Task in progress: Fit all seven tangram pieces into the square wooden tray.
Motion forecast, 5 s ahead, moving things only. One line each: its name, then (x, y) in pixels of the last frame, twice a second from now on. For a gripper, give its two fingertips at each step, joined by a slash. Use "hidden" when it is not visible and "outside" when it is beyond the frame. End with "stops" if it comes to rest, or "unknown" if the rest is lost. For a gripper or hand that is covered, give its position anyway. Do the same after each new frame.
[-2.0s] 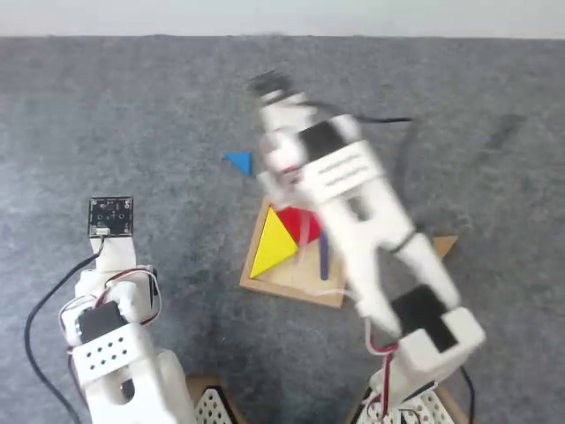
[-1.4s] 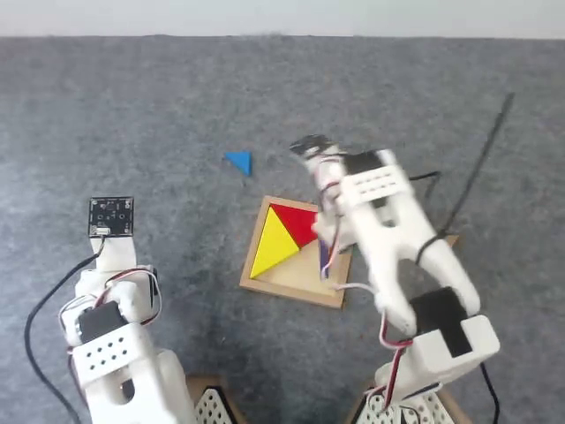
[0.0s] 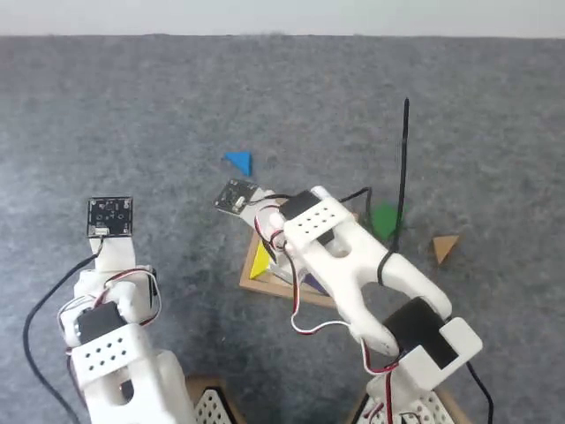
square wooden tray: (302, 251) (301, 252) (311, 251) (323, 248) (323, 248) (323, 248) (323, 248) (323, 249) (323, 251) (324, 255) (325, 260)
large yellow triangle: (273, 245) (272, 245) (283, 241) (298, 234) (298, 234) (298, 234) (298, 234) (298, 234) (299, 237) (300, 241) (300, 245)
purple triangle: (316, 276) (318, 276) (327, 272) (339, 267) (339, 267) (339, 267) (339, 267) hidden (343, 269) (339, 279) (336, 289)
left gripper: (129, 299)/(141, 297) (130, 299)/(142, 297) (128, 299)/(140, 298) (128, 299)/(140, 298) (164, 290)/(180, 292) (268, 270)/(295, 278) (324, 266)/(337, 273) (337, 266)/(345, 274) (337, 273)/(343, 283) (333, 277)/(340, 286) (330, 282)/(338, 290)
right gripper: (293, 272)/(301, 263) (292, 267)/(301, 259) (307, 250)/(317, 245) (340, 228)/(352, 226) (391, 228)/(404, 226) (407, 249)/(419, 248) (434, 250)/(447, 253) (441, 252)/(454, 256) stops

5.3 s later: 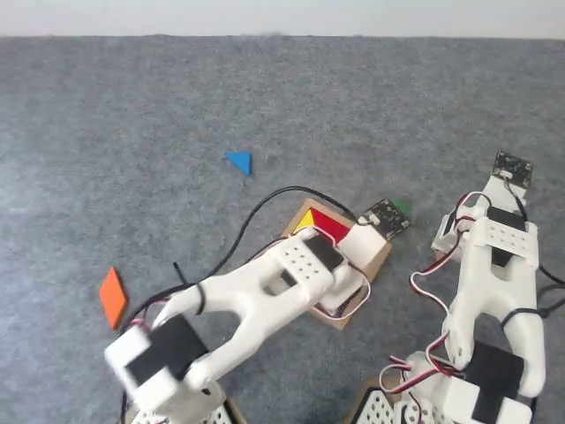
square wooden tray: (325, 262) (326, 263) (327, 264) (318, 297) (315, 310) (315, 310) (304, 295) (284, 271) (265, 238) (260, 233) (260, 234)
large yellow triangle: (301, 247) (301, 250) (301, 252) (296, 304) (294, 325) (294, 325) (280, 308) (258, 280) (237, 240) (232, 232) (232, 232)
large red triangle: (337, 236) (337, 237) (336, 238) (309, 272) (298, 285) (298, 285) (289, 270) (274, 245) (262, 211) stops
purple triangle: (334, 295) (339, 297) (343, 299) (353, 310) (358, 314) (358, 314) (343, 304) (320, 285) (293, 262) (286, 258) (286, 259)
left gripper: (328, 284)/(336, 292) (229, 276)/(239, 279) (129, 269)/(141, 266) (130, 280)/(142, 278) (130, 285)/(142, 283) (127, 286)/(140, 285) stops
right gripper: (443, 252)/(456, 256) (415, 248)/(428, 249) (388, 244)/(400, 242) (343, 247)/(355, 243) (332, 255)/(343, 248) (329, 273)/(338, 265) (321, 265)/(330, 258) (310, 239)/(320, 236) (300, 214)/(311, 214) (287, 206)/(299, 204) (328, 205)/(341, 200)

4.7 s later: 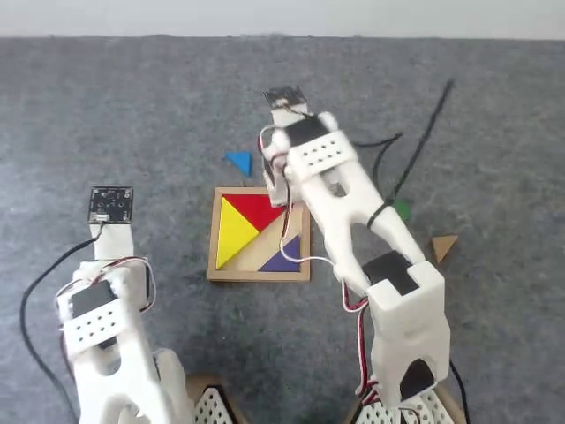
orange parallelogram: hidden hidden (114, 298) (114, 298) (114, 298) (114, 298) (115, 297) (112, 298) (120, 291) (160, 266) (215, 233)
left gripper: (127, 289)/(139, 287) (128, 291)/(140, 289) (106, 302)/(119, 299) (100, 301)/(126, 290) (102, 303)/(134, 292) (103, 303)/(140, 288) (107, 298)/(143, 284) (106, 296)/(126, 289) (114, 287)/(124, 284) (154, 263)/(165, 261) (209, 231)/(220, 230)
right gripper: (282, 205)/(294, 201) (358, 205)/(372, 199) (418, 250)/(431, 246) (418, 250)/(430, 246) (418, 248)/(430, 245) (418, 247)/(430, 244) (418, 247)/(430, 243) (418, 246)/(431, 243) (418, 246)/(431, 243) (417, 249)/(429, 246) (415, 252)/(427, 251)

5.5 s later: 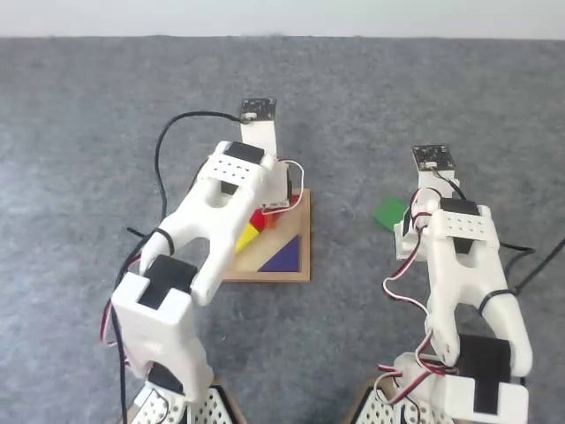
orange parallelogram: (269, 200) (271, 200) (273, 200) (274, 201) (274, 201) (274, 201) (276, 200) (282, 200) (288, 200) (290, 206) (290, 214)
left gripper: (264, 200)/(275, 200) (266, 201)/(286, 206) (267, 203)/(297, 212) (263, 203)/(296, 212) (249, 200)/(277, 204) (236, 198)/(257, 196) (235, 194)/(252, 189) (253, 190)/(268, 186) (271, 186)/(285, 183) (275, 183)/(289, 181) (276, 181)/(289, 179)

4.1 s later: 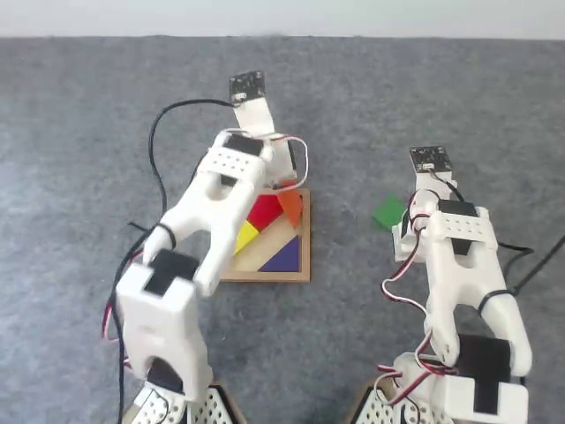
orange parallelogram: (290, 200) (290, 208) (290, 216) (290, 223) stops
small brown triangle: hidden hidden hidden hidden hidden hidden (444, 246) (444, 246) (444, 245) (432, 237) (369, 228)
left gripper: (275, 185)/(288, 182) (275, 183)/(289, 181) (276, 180)/(290, 179) (276, 178)/(290, 178) (162, 237)/(176, 231) (120, 263)/(133, 260) stops
right gripper: (411, 257)/(423, 256) (411, 257)/(423, 256) (411, 257)/(423, 256) (411, 257)/(423, 256) (407, 248)/(419, 245) (366, 222)/(386, 214) (433, 246)/(455, 232) (435, 249)/(454, 236) (438, 250)/(452, 238) (426, 239)/(437, 230) (363, 228)/(375, 222)

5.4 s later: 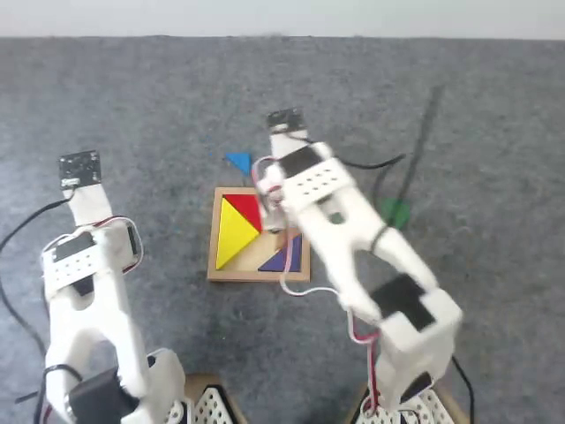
small brown triangle: (282, 237) (244, 248) (250, 258) hidden hidden hidden hidden hidden hidden hidden hidden
left gripper: (117, 265)/(131, 261) (110, 269)/(123, 264) (109, 269)/(123, 264) (109, 269)/(123, 264) (109, 269)/(122, 264) (105, 269)/(118, 265) stops
right gripper: (276, 232)/(289, 231) (233, 240)/(247, 240) (220, 232)/(239, 232) (262, 261)/(271, 252) (292, 285)/(293, 269) (279, 286)/(278, 272) (265, 288)/(264, 275) (262, 286)/(262, 272) (260, 279)/(260, 265) (252, 266)/(255, 253) (243, 261)/(247, 248)

